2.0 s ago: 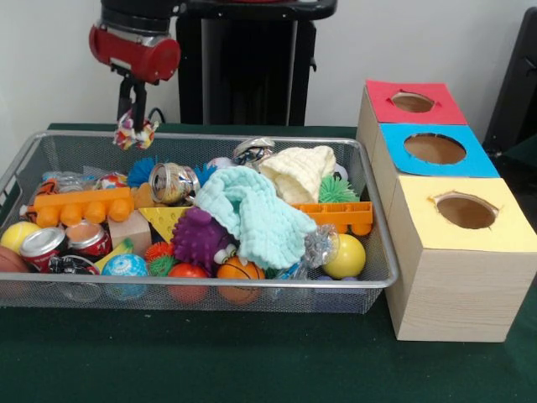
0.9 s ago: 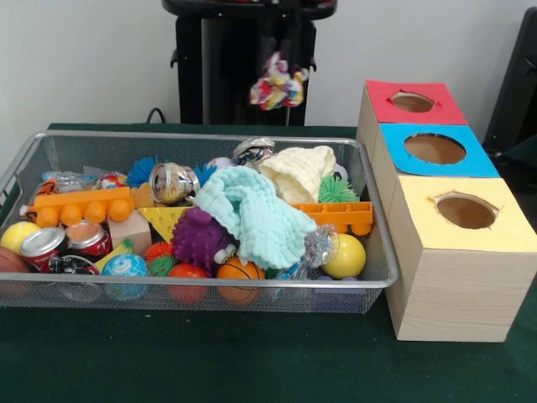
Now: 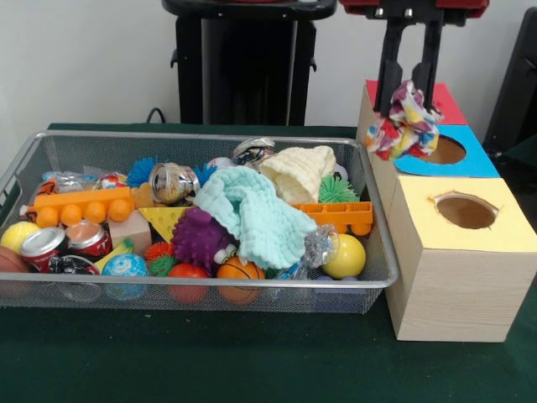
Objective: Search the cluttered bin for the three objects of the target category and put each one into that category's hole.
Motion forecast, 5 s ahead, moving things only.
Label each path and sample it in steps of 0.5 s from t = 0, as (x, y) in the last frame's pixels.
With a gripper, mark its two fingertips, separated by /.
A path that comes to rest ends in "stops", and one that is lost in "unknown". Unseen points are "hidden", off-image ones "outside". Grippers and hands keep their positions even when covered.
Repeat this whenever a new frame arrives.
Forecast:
crumpled colorful wrapper: (404, 125) (404, 184) (425, 197) (467, 190) (469, 192) (442, 194) (436, 191) (462, 189) (468, 192) (463, 199) (463, 203)
gripper: (393, 115)/(390, 115) (394, 173)/(391, 172) (416, 187)/(412, 186) (466, 177)/(463, 176) (470, 181)/(467, 180) (427, 185)/(424, 185) (423, 184)/(421, 183) (460, 180)/(458, 179) (464, 183)/(462, 182) (457, 191)/(455, 191) (457, 194)/(455, 194)

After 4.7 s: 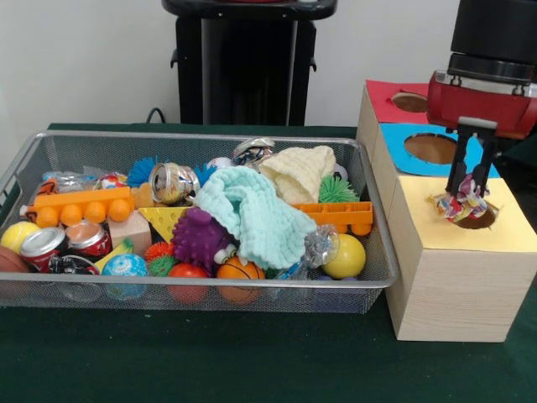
gripper: (458, 193)/(455, 193) (465, 194)/(446, 190) (468, 190)/(431, 181) (470, 182)/(433, 173) (491, 164)/(452, 156) (492, 142)/(450, 135) (354, 147)/(316, 136) (212, 131)/(181, 117) (98, 129)/(76, 114) (72, 144)/(55, 130) (106, 156)/(87, 142)

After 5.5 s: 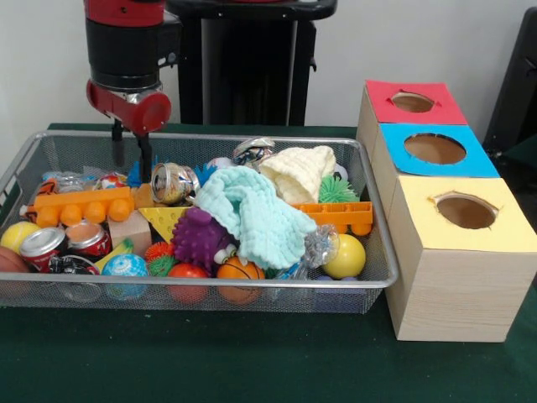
crumpled colorful wrapper: (112, 184) (112, 184) (112, 184) (112, 184) (112, 184) (112, 184) (110, 187) (109, 190) (108, 192) (106, 191) (95, 173)
large blue spiky ball: (148, 178) (148, 178) (148, 178) (148, 178) (148, 178) (148, 178) (146, 181) (144, 183) (142, 183) (139, 182) (133, 179)
gripper: (134, 176)/(114, 164) (145, 185)/(125, 173) (144, 182)/(123, 169) (130, 174)/(109, 161) (120, 176)/(101, 163) (125, 183)/(106, 171) (126, 197)/(108, 185) (121, 205)/(102, 193) (115, 202)/(103, 193) (107, 196)/(106, 196) (103, 184)/(102, 183)

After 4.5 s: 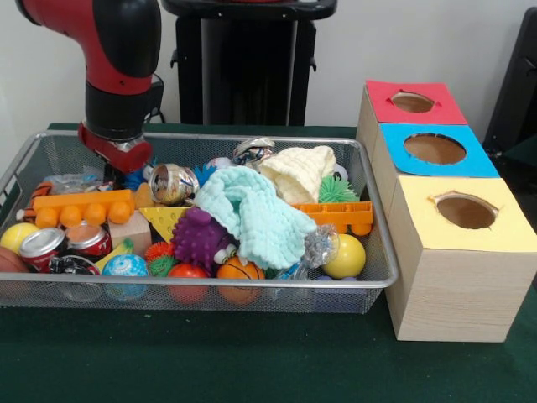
crumpled colorful wrapper: (106, 191) (95, 173) (80, 151) (75, 128) (108, 113) (166, 119) (211, 148) (227, 167) (251, 142) (266, 107) (255, 100)
large blue spiky ball: (139, 182) (133, 179) (117, 174) (108, 164) (142, 152) (197, 159) (238, 183) (249, 196) (265, 181) (292, 147) (279, 147)
crushed gold can: (174, 184) (174, 185) (171, 184) (165, 181) stops
yellow toy cheese wedge: (165, 221) (166, 220) (167, 215) (167, 209) stops
gripper: (107, 196)/(106, 196) (103, 184)/(102, 183) (82, 153)/(81, 152) (73, 128)/(73, 128) (111, 111)/(111, 110) (175, 114)/(175, 114) (214, 149)/(213, 149) (234, 166)/(233, 166) (255, 142)/(254, 142) (269, 105)/(268, 105) (257, 98)/(256, 97)

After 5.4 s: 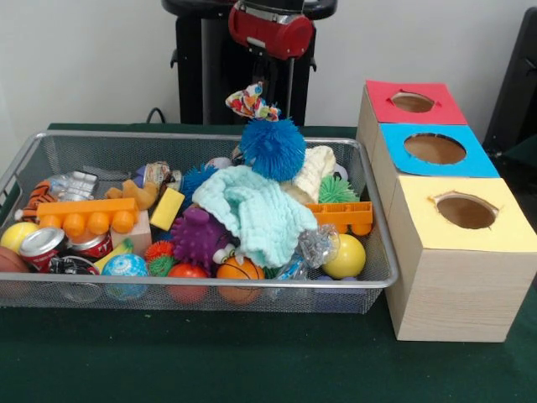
crumpled colorful wrapper: (252, 103) (264, 104) (250, 126) (239, 144) (232, 154) (228, 171) (228, 188) (228, 188) (228, 189) (234, 190) (251, 191)
large blue spiky ball: (273, 148) (281, 144) (273, 155) (266, 165) (263, 172) (264, 171) stops
gripper: (255, 102)/(254, 101) (266, 102)/(266, 102) (261, 115)/(260, 114) (240, 143)/(239, 143) (240, 151)/(239, 151) (239, 163)/(217, 154) (234, 169)/(207, 160) (229, 172)/(202, 162) (227, 185)/(202, 175) (233, 200)/(208, 189) (245, 193)/(231, 187)

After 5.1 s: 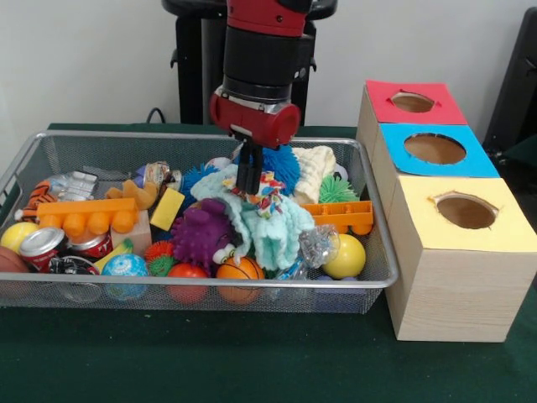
crumpled colorful wrapper: (255, 191) (251, 188) (249, 186) (248, 186) (248, 186) (252, 189) (259, 198) (267, 201) (271, 178) (283, 140) (300, 114)
gripper: (243, 190)/(237, 188) (238, 181)/(238, 181) (245, 180)/(219, 168) (241, 176)/(215, 164) (242, 173)/(217, 161) (250, 175)/(226, 163) (268, 195)/(243, 184) (266, 193)/(266, 193) (267, 177)/(267, 177) (276, 123)/(276, 123) (318, 97)/(318, 97)

